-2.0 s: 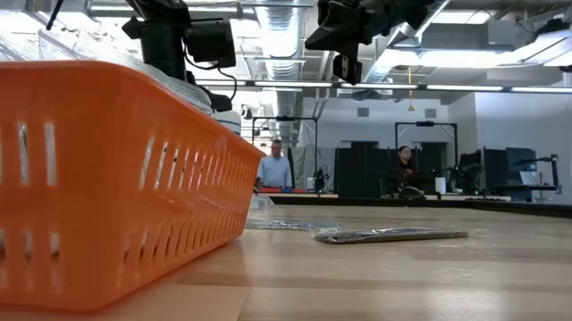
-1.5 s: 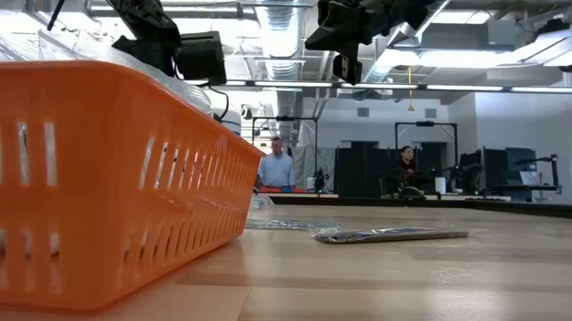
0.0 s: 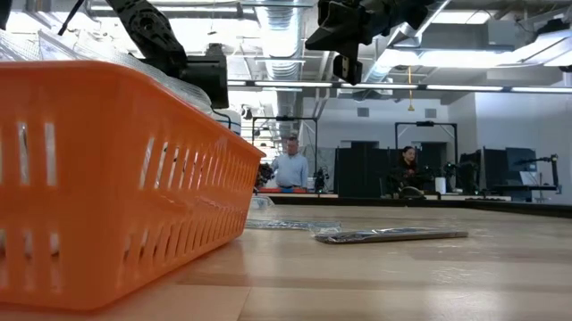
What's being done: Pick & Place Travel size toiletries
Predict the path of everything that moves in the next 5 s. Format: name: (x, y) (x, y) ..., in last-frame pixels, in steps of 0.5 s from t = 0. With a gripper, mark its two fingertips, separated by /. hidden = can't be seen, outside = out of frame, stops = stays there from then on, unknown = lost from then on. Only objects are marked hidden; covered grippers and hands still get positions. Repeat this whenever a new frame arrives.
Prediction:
small clear-wrapped toiletry: hidden hidden hidden hidden (225, 82) (245, 49) hidden hidden hidden hidden hidden
robot's left gripper: (154, 210)/(171, 211) (160, 210)/(169, 210) (170, 198)/(171, 198) (191, 153)/(192, 152) (227, 98)/(227, 97) (254, 50)/(255, 49) (266, 3)/(266, 2) outside outside stops
robot's right gripper: (307, 47)/(307, 47) (307, 47)/(307, 47) (307, 47)/(307, 47) (307, 47)/(307, 47) (296, 24)/(296, 32) outside/(284, 9) outside/(280, 3) outside/(273, 6) outside outside outside

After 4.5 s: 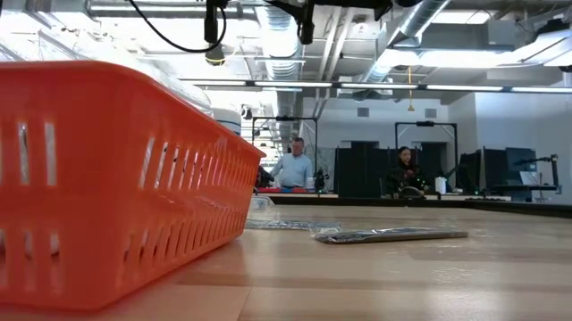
small clear-wrapped toiletry: hidden hidden (266, 1) (268, 3) (272, 6) (274, 8) (277, 9) (281, 5) (284, 1) hidden hidden

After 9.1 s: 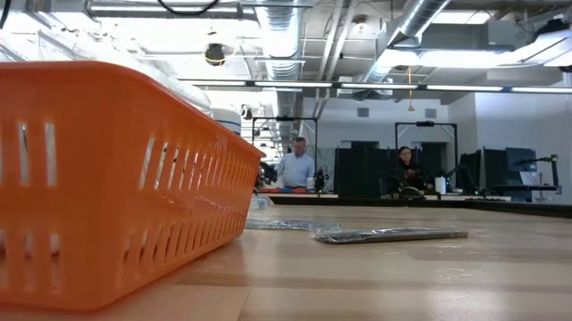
robot's left gripper: outside outside outside outside outside outside outside outside (63, 20)/outside (115, 54)/(130, 35) (151, 78)/(162, 65)
robot's right gripper: outside outside outside outside outside outside outside outside outside outside (340, 8)/(343, 25)

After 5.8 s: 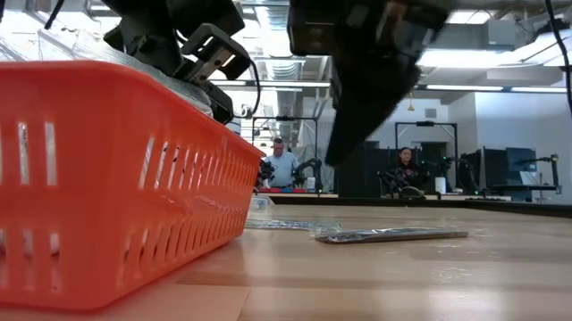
dark wrapped toiletry packet: (390, 235) (390, 235) (390, 235) (390, 235) (390, 235) (390, 235) (390, 235) (383, 235) (349, 231) (332, 227) (326, 224)
silvery wrapped toiletry packet: (286, 225) (286, 225) (286, 225) (285, 222) (290, 218) (295, 217) (301, 217) (301, 217) (301, 217) (299, 216) (294, 215)
robot's left gripper: (189, 178)/(189, 178) (203, 179)/(203, 179) (190, 193)/(190, 193) (209, 194)/(209, 194) (202, 177)/(202, 177) (192, 230)/(192, 230) (232, 189)/(232, 189) (249, 156)/(250, 156) (253, 152)/(253, 152) (258, 129)/(258, 129) (257, 135)/(257, 135)
robot's right gripper: (329, 165)/(329, 165) (321, 171)/(321, 171) (321, 201)/(321, 201) (329, 221)/(329, 221) (333, 189)/(333, 189) (320, 135)/(320, 135) (366, 175)/(366, 175) (451, 192)/(451, 192) (414, 238)/(414, 238) (344, 198)/(344, 198) (321, 156)/(321, 156)

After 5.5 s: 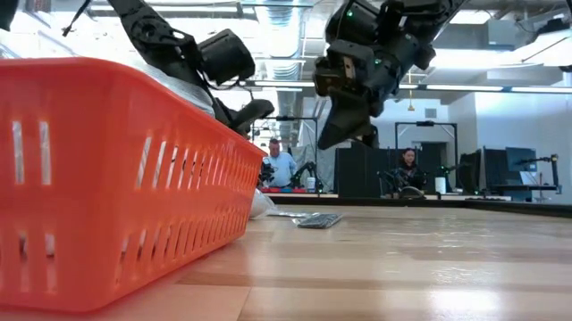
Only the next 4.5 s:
dark wrapped toiletry packet: (319, 220) (319, 220) (319, 220) (323, 220) (335, 221) stops
robot's left gripper: (251, 188)/(251, 188) (249, 194)/(249, 194) (247, 195)/(247, 195) (244, 206)/(244, 206) (252, 180)/(252, 179) (272, 176)/(273, 175) (263, 203)/(264, 202) (258, 210)/(258, 210) (259, 202)/(259, 202) (257, 205)/(257, 205)
robot's right gripper: (320, 149)/(320, 149) (323, 154)/(324, 158) (320, 147)/(327, 164) (320, 145)/(325, 163) (320, 146)/(325, 163) (321, 147)/(326, 164) (321, 146)/(325, 163) (322, 147)/(326, 164) (321, 148)/(325, 163) (308, 154)/(304, 155)

